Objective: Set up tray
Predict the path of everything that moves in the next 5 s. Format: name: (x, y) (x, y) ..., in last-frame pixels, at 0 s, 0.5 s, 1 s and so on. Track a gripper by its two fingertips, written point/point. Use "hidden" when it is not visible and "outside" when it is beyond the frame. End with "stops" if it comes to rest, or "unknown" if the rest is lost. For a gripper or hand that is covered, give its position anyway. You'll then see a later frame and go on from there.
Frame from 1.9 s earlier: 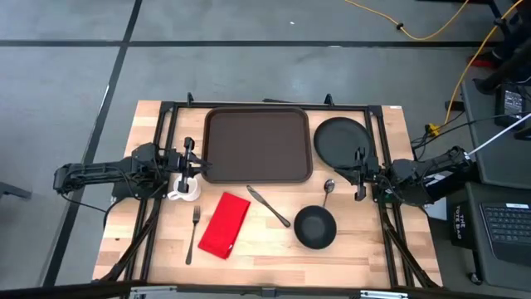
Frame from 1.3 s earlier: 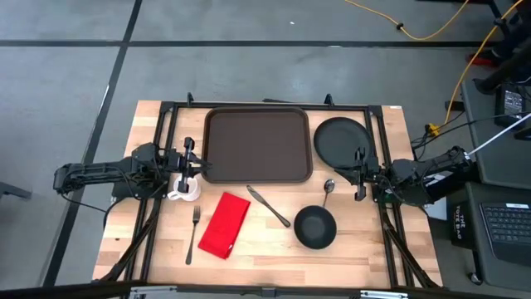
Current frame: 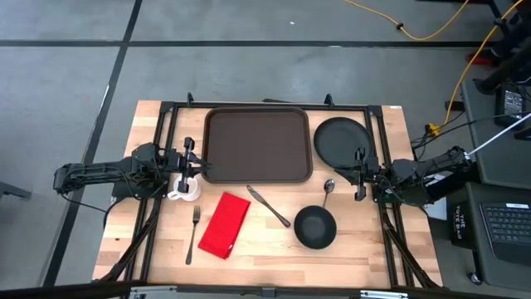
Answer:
robot's left gripper: (212, 165)/(212, 167) (212, 165)/(212, 167) (211, 149)/(212, 151) (213, 153)/(213, 155) (213, 154)/(213, 154) (214, 149)/(214, 149) (224, 146)/(224, 146) (226, 141)/(226, 141) (229, 145)/(229, 146) (228, 159)/(228, 159) (213, 174)/(213, 174)
robot's right gripper: (335, 170)/(335, 168) (335, 169)/(335, 166) (335, 168)/(335, 166) (336, 165)/(336, 163) (340, 157)/(340, 157) (330, 151)/(330, 151) (321, 141)/(321, 141) (321, 140)/(321, 139) stops

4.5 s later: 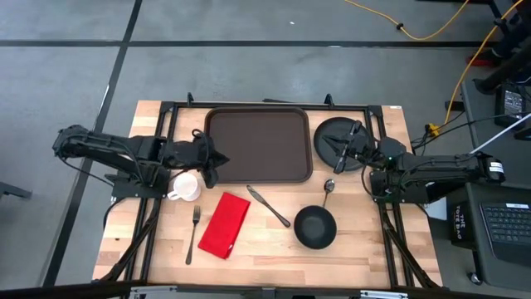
robot's left gripper: (228, 159)/(228, 159) (213, 174)/(213, 174) (200, 182)/(201, 182) (199, 182)/(200, 183) (194, 183)/(199, 185) (195, 191)/(198, 195) (192, 192)/(195, 196) (192, 194)/(194, 197) (192, 191)/(194, 194) (191, 191)/(194, 194) (189, 195)/(191, 198)

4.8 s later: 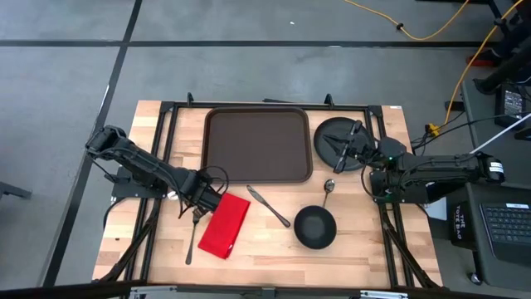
white mug: (186, 188) (186, 189) (185, 187) (184, 186) (183, 187) (183, 187) hidden hidden (211, 136) (216, 130) (226, 119)
robot's left gripper: (188, 194)/(190, 197) (191, 195)/(193, 198) (189, 196)/(191, 199) (191, 194)/(193, 197) (192, 195)/(194, 199) (193, 196)/(193, 197) (195, 190)/(195, 190) (198, 177)/(198, 177) (209, 150)/(209, 150) (227, 131)/(227, 132) (228, 123)/(228, 123)

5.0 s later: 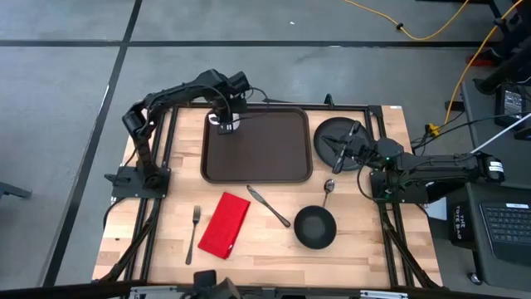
robot's left gripper: (228, 123)/(228, 123) (226, 120)/(226, 120) (227, 118)/(227, 118) (228, 118)/(228, 118) (230, 116)/(230, 117) (227, 119)/(227, 119) (227, 117)/(227, 117) (227, 114)/(227, 117) (228, 114)/(228, 118) (228, 109)/(228, 114) (241, 119)/(241, 120)

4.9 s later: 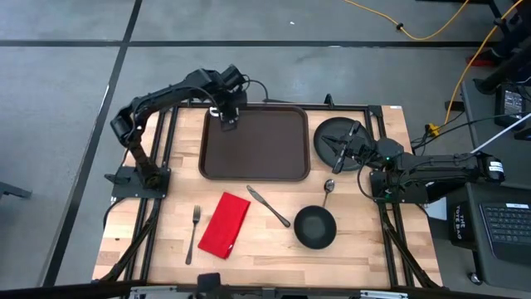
robot's left gripper: (237, 115)/(237, 118) (246, 137)/(246, 137) (244, 144)/(244, 144) (239, 135)/(239, 135) stops
robot's right gripper: (321, 137)/(322, 136) (320, 139)/(321, 138) (320, 142)/(320, 140) (339, 124)/(340, 123) (352, 113)/(353, 113) (354, 114)/(355, 114) (353, 114)/(354, 114) (352, 117)/(352, 117) (345, 117)/(346, 117) (342, 110)/(344, 109) (344, 117)/(348, 114)

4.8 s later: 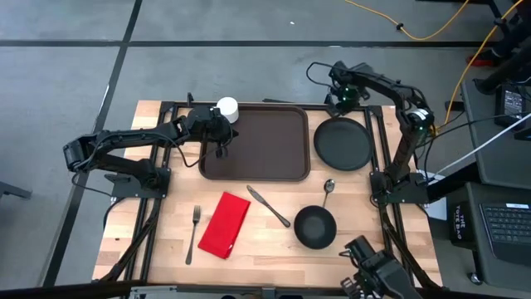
black plate: (343, 144) (343, 144) (343, 144) (343, 144) (343, 144) (342, 143) (339, 142) (342, 140) (339, 132) (334, 127) (331, 125)
robot's left gripper: (239, 134)/(239, 134) (239, 134)/(239, 134) (239, 134)/(239, 134) (239, 134)/(239, 134) (239, 134)/(239, 134) (239, 134)/(239, 134) (239, 134)/(239, 134) (240, 133)/(240, 133) (241, 134)/(241, 134) (249, 139)/(249, 139) (253, 146)/(253, 147)
robot's right gripper: (342, 116)/(346, 114) (348, 115)/(352, 111) (345, 117)/(348, 112) (347, 120)/(349, 115) (344, 123)/(346, 118) (344, 122)/(346, 119) (350, 121)/(350, 121) (354, 119)/(354, 118) (354, 103)/(354, 103) (359, 99)/(359, 99) (353, 103)/(354, 103)

